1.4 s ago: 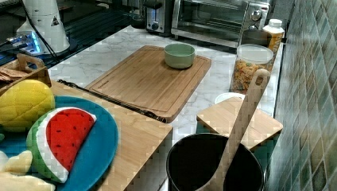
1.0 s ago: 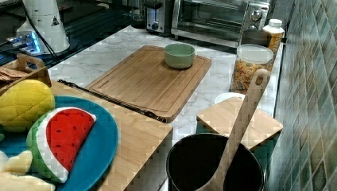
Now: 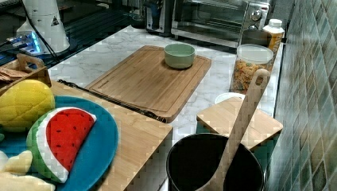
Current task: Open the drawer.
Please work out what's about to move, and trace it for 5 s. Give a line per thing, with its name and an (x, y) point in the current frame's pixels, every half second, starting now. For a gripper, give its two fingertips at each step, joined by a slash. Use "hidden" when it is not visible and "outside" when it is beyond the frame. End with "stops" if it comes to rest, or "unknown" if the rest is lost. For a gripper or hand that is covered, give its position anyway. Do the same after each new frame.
wooden drawer with black handle: (74, 139) (74, 139) (74, 139) (74, 139) (74, 139) (74, 139) (74, 139) (74, 139) (80, 134) (87, 128) (100, 117)
black robot gripper: (155, 24)/(179, 17) (134, 42)/(161, 34) (113, 60)/(144, 51) (108, 69)/(139, 60) (102, 79)/(134, 68) (98, 89)/(130, 77) (100, 98)/(131, 88) (101, 106)/(132, 99) (107, 104)/(138, 98) (115, 99)/(146, 93) (127, 90)/(156, 86)

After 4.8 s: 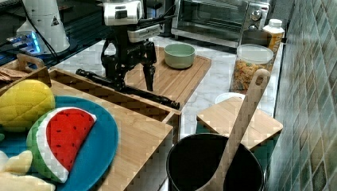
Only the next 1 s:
wooden drawer with black handle: (92, 124) (114, 106) (127, 94)
black robot gripper: (119, 96)/(150, 91) (139, 82)/(165, 79) (151, 73)/(174, 71)

